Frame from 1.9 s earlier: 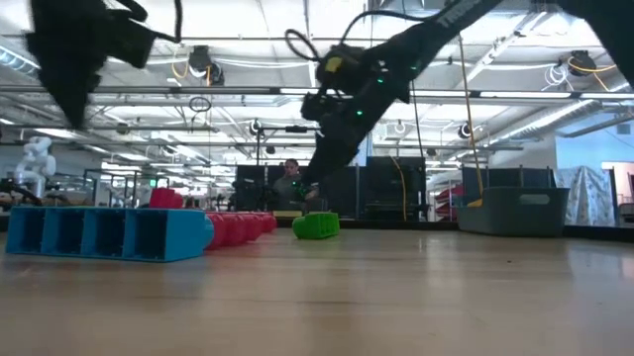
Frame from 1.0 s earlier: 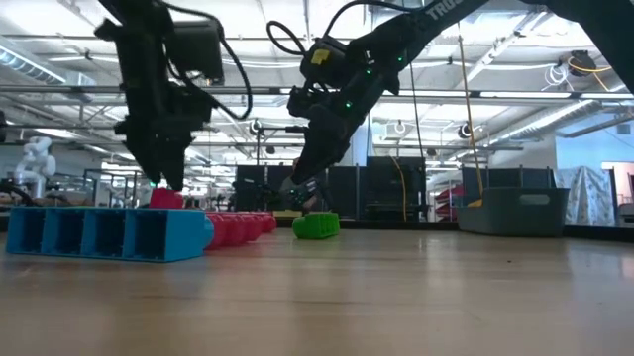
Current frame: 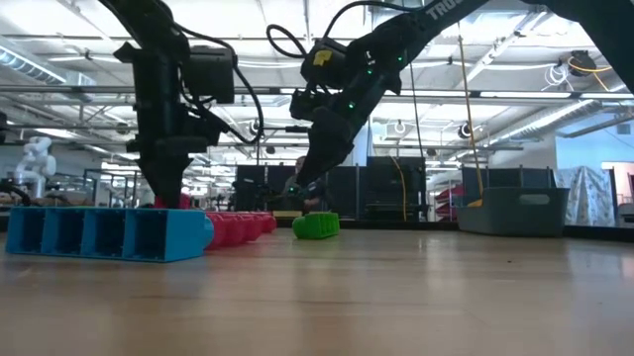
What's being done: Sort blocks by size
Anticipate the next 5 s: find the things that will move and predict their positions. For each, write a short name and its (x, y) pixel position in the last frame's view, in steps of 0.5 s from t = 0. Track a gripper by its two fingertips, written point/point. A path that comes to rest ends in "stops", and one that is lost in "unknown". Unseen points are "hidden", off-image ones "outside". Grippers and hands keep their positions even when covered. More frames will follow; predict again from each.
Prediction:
small red block: (168, 209) (156, 185) (109, 119) (12, 44) hidden hidden hidden hidden hidden hidden hidden
robot's left gripper: (165, 205)/(169, 207) (150, 183)/(154, 183) (122, 113)/(124, 108) outside outside outside outside (83, 117)/(76, 114) (199, 115)/(201, 113) (239, 140)/(245, 140) (257, 192)/(265, 194)
robot's right gripper: (296, 183)/(298, 185) (292, 180)/(294, 182) (284, 170)/(282, 165) (271, 190)/(267, 186) (267, 208)/(261, 203) (264, 207)/(259, 204) (267, 201)/(264, 200) (294, 145)/(293, 148) (339, 135)/(340, 136) (383, 139)/(383, 142) (407, 160)/(407, 163)

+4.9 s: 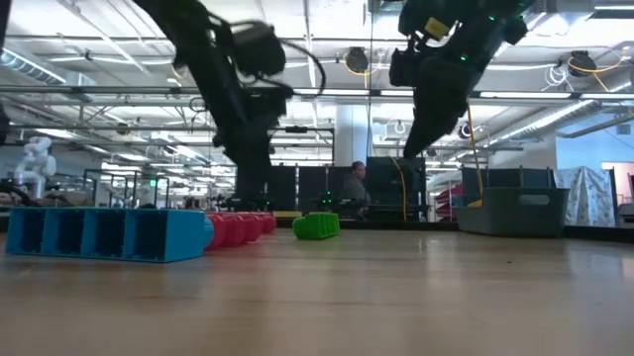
small red block: (257, 223) (260, 223) (263, 223) (253, 211) (238, 204) (232, 223) (232, 223) (234, 223) (245, 223) (267, 223) (270, 221)
robot's left gripper: (261, 182)/(269, 184) (254, 212)/(263, 215) (254, 229)/(261, 231) (259, 222)/(261, 222) (236, 169)/(237, 169) (181, 131)/(182, 130) (222, 134)/(228, 133) (237, 186)/(255, 189) (231, 215)/(250, 219) (258, 231)/(275, 229) (272, 233)/(274, 232)
robot's right gripper: (403, 155)/(404, 158) (413, 163)/(413, 166) (411, 158)/(413, 161) (400, 138)/(402, 143) (394, 137)/(396, 141) (350, 121)/(351, 123) (340, 113)/(344, 119) (352, 146)/(357, 150) (354, 179)/(359, 180) stops

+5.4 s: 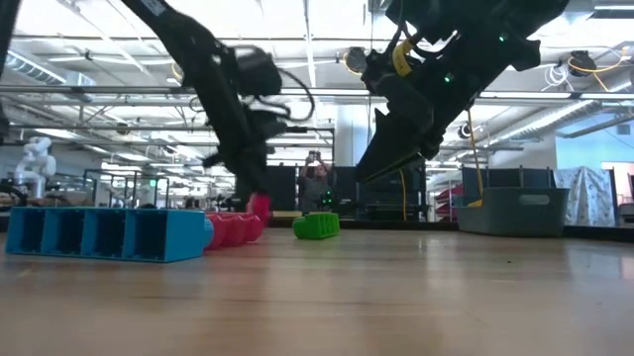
small red block: (258, 210) (251, 223) (251, 223) (251, 223) (251, 223) (251, 223) (251, 223) (252, 222) (253, 218) (253, 212) (217, 176)
robot's left gripper: (263, 195)/(265, 194) (243, 146)/(243, 146) (241, 146)/(246, 142) (240, 190)/(249, 190) (243, 220)/(252, 221) (251, 208)/(260, 209) (258, 192)/(257, 197) (255, 209)/(251, 213) (251, 225)/(247, 230) (248, 224)/(248, 226) (228, 182)/(227, 182)
robot's right gripper: (353, 178)/(358, 179) (348, 173)/(354, 176) (345, 169)/(350, 172) (364, 189)/(368, 190) (365, 189)/(369, 190) (365, 189)/(369, 190) (364, 189)/(368, 189) (364, 189)/(368, 190) (364, 189)/(368, 190) (363, 188)/(367, 189) (327, 157)/(331, 160)

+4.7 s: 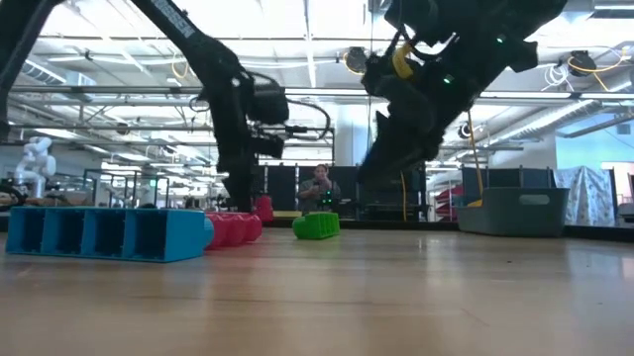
small red block: (253, 210) (194, 154) (129, 99) (22, 45) hidden hidden hidden hidden hidden hidden hidden
long blue block: (110, 233) (110, 233) (110, 233) (110, 233) (110, 233) (110, 233) (110, 233) (110, 233) (116, 234) (125, 234) (152, 217)
robot's left gripper: (247, 213)/(247, 214) (207, 160)/(205, 160) (122, 107)/(118, 103) outside outside outside outside (85, 106)/(48, 96) (109, 207)/(68, 210) (112, 231)/(45, 230) (113, 254)/(30, 261)
robot's right gripper: (354, 180)/(358, 182) (311, 156)/(315, 159) (247, 173)/(252, 173) (201, 170)/(208, 171) (178, 154)/(187, 159) (136, 139)/(168, 154) (168, 111)/(198, 127) (246, 161)/(266, 160) (259, 190)/(280, 187) (263, 190)/(285, 189) (263, 188)/(287, 189)

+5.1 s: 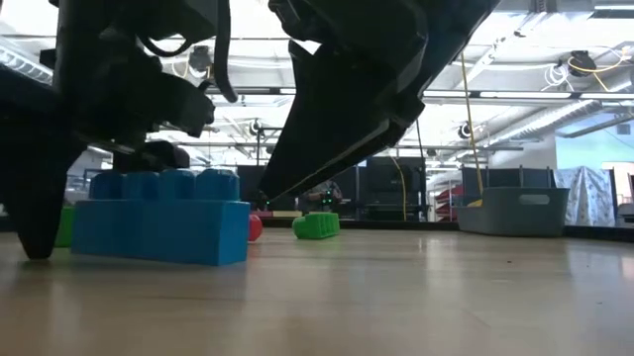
long blue block: (161, 219) (163, 219) (197, 204) (230, 192) (263, 196) (347, 124) (476, 48) (578, 59) hidden hidden hidden
robot's left gripper: (112, 262)/(33, 272) (108, 265)/(70, 272) (121, 258)/(98, 263) (163, 228)/(144, 232) (155, 229)/(131, 232) (208, 144)/(184, 139) (228, 112)/(210, 105) (234, 109)/(216, 104) (242, 104)/(226, 98) (252, 106)/(239, 99) (256, 102)/(245, 94)
robot's right gripper: (264, 188)/(288, 188) (249, 173)/(276, 178) (225, 191)/(260, 192) (212, 185)/(242, 190) (241, 196)/(258, 198) (370, 117)/(379, 124) (482, 15)/(486, 35) outside outside outside outside

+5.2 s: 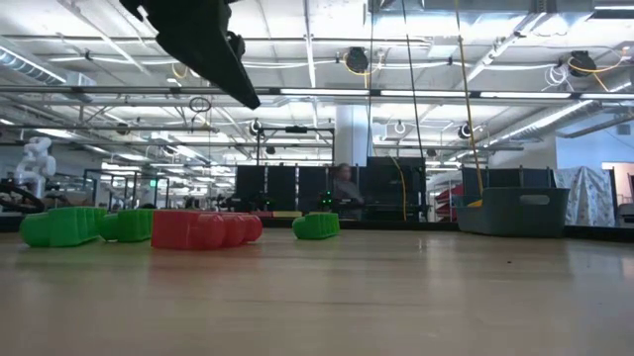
long green block: (316, 225) (316, 225) (316, 225) (314, 223) (326, 224) (371, 210) (423, 149) (457, 99) (467, 87) (500, 88) hidden
robot's left gripper: (257, 106)/(249, 98) (293, 135)/(297, 129) (312, 192)/(341, 180) (305, 236)/(337, 234) (317, 233)/(326, 234) (360, 219)/(361, 219) (413, 155)/(412, 155) (433, 119)/(433, 117) (442, 104)/(443, 101) (425, 98)/(430, 88) (371, 96)/(378, 84)
robot's right gripper: outside outside outside outside outside (594, 22)/(582, 35) (478, 48)/(466, 60) (481, 74)/(463, 86) (496, 87)/(478, 99) (521, 94)/(518, 99) outside

